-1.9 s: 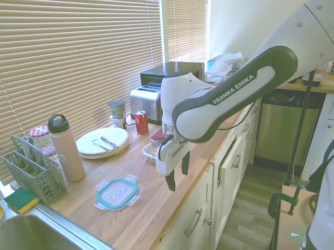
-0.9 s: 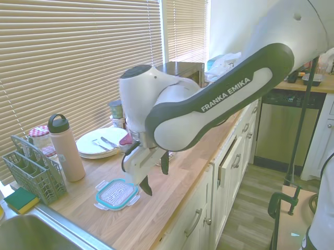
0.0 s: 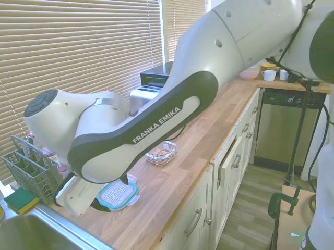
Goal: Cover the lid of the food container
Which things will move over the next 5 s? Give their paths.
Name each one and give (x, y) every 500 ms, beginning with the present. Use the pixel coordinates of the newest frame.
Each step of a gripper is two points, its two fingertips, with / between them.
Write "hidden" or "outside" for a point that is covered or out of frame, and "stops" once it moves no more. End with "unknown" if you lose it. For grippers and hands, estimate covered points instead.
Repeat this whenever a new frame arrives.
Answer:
clear lid with teal rim: (117, 193) (117, 193) (117, 193) (117, 193) (117, 193) (117, 193) (117, 193) (118, 192) (121, 190) stops
gripper: (124, 182)/(108, 206) (118, 187)/(102, 212) (115, 192)/(100, 217) (115, 193)/(101, 217) (111, 193)/(97, 217) (109, 191)/(95, 213) (110, 188)/(96, 211) (111, 188)/(99, 206) (110, 190)/(101, 206) (107, 197)/(106, 198) (105, 197)/(105, 197)

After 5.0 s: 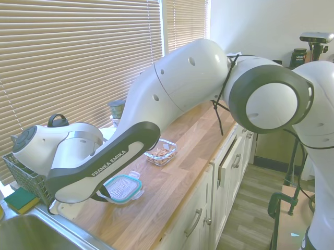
clear lid with teal rim: (122, 188) (123, 179) (124, 170) (126, 159) (130, 151) (139, 147) (141, 145) (146, 143) (151, 143) (155, 142) (159, 142)
gripper: (105, 197)/(105, 197) (103, 177)/(103, 177) (116, 154)/(116, 154) (121, 143)/(121, 143) (126, 131)/(126, 131) (135, 128)/(135, 128) (139, 127)/(139, 127) (147, 123)/(147, 123) (149, 124)/(149, 124) (158, 124)/(158, 124) (167, 124)/(167, 124)

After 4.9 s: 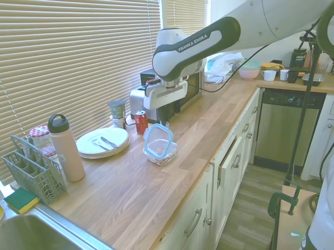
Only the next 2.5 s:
gripper: (165, 123)/(165, 123) (172, 128)/(172, 128) (175, 132)/(175, 132) (171, 135)/(171, 135) (171, 136)/(171, 136) (171, 133)/(169, 134)

